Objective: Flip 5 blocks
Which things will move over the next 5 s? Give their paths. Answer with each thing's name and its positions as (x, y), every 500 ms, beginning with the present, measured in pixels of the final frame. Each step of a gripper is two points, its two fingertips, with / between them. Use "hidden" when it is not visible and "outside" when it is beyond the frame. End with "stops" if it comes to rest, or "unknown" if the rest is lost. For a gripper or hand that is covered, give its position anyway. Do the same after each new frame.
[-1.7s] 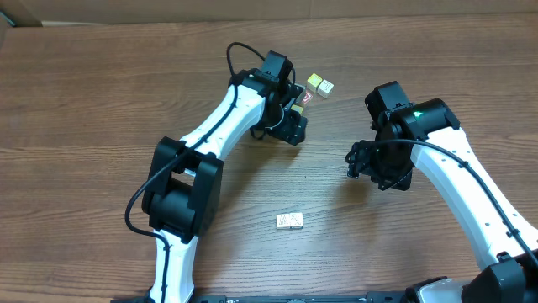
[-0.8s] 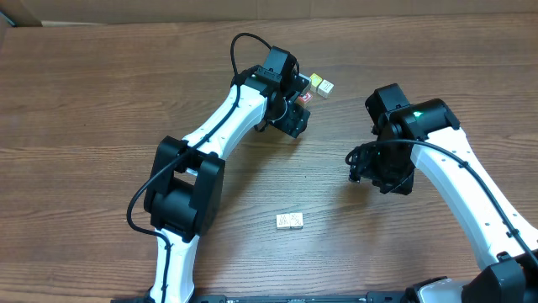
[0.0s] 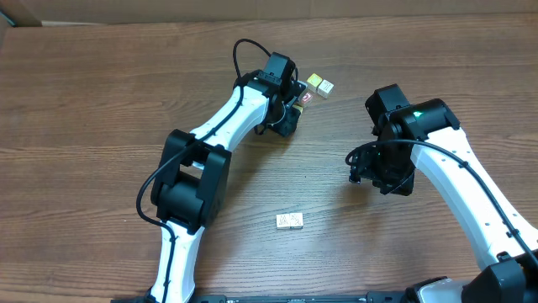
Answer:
robot's left gripper: (281, 122)/(293, 128) (282, 121)/(287, 123) (266, 128)/(269, 129) (262, 134)/(266, 135) (236, 203)/(240, 203) (248, 233)/(252, 232) (257, 231)/(261, 230) (263, 227)/(267, 227) (259, 229)/(271, 228) (257, 228)/(272, 227) (249, 234)/(250, 234)

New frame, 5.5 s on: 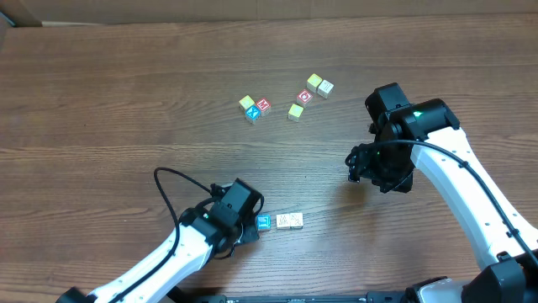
robot's left gripper: (243, 229)/(243, 229) (249, 221)/(249, 221) (254, 224)/(254, 223) (256, 222)/(256, 222) (259, 221)/(259, 221) (260, 222)/(260, 222) (255, 232)/(256, 232) (255, 235)/(256, 235) (255, 242)/(255, 242) (253, 251)/(259, 250) (252, 257)/(252, 257)

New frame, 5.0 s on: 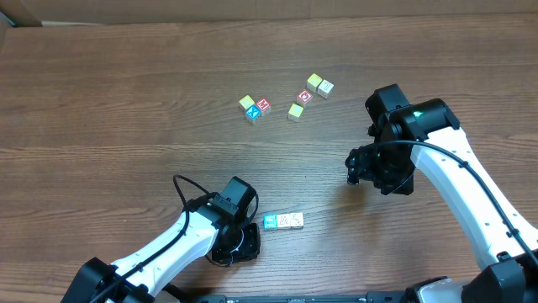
robot's left gripper: (252, 257)/(252, 257) (247, 264)/(248, 264) (247, 264)/(247, 264) (241, 230)/(242, 230) (241, 217)/(241, 217) (235, 224)/(235, 224) (239, 226)/(240, 226) (241, 224)/(241, 224) (243, 223)/(243, 223) (243, 222)/(243, 222) (249, 223)/(249, 223)
robot's right gripper: (351, 182)/(384, 189) (351, 182)/(382, 188) (361, 177)/(361, 177) (341, 192)/(341, 192) (334, 213)/(334, 213) (330, 210)/(330, 210) (318, 216)/(318, 216) (312, 216)/(312, 216) (309, 220)/(309, 220) (304, 224)/(304, 224) (304, 223)/(304, 223)

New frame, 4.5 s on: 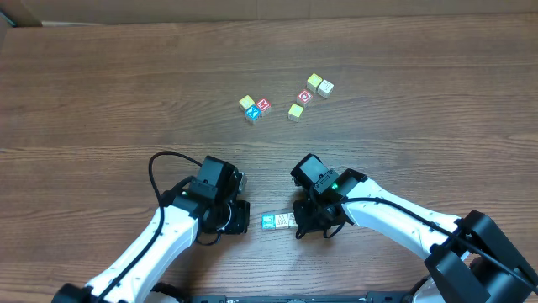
white picture block: (295, 221) (296, 221) (296, 221) (297, 224) (296, 227) (294, 228) (292, 231) (291, 230) stops
robot's left gripper: (243, 222)/(243, 222) (249, 223)/(249, 223) (261, 221)/(261, 221) (261, 221)/(261, 221) (261, 221)/(261, 221) (259, 220)/(259, 220) (260, 217)/(260, 217) (261, 213)/(261, 213) (261, 207)/(261, 207) stops
robot's right gripper: (304, 224)/(304, 224) (304, 223)/(304, 223) (306, 224)/(306, 224) (306, 229)/(306, 229) (305, 232)/(305, 232) (302, 232)/(302, 232) (298, 238)/(298, 238) (298, 237)/(298, 237) stops

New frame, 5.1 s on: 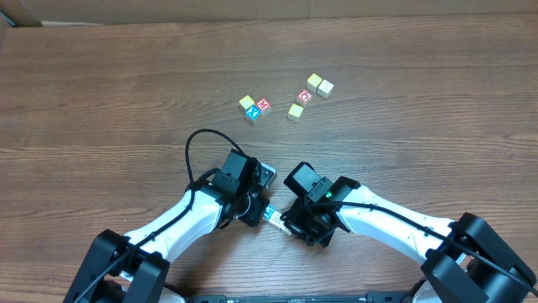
robot's right gripper: (295, 235)/(295, 235) (293, 237)/(293, 237) (290, 237)/(290, 237) (290, 237)/(290, 237) (289, 237)/(289, 237) (285, 241)/(285, 241) stops

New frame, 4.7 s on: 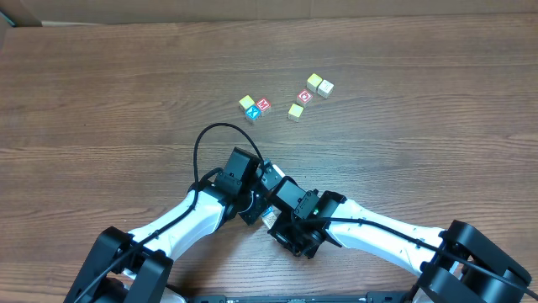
robot's right gripper: (282, 243)/(282, 243) (281, 245)/(281, 245) (278, 248)/(278, 248) (277, 247)/(277, 247) (276, 247)/(276, 247) (274, 248)/(274, 248) stops

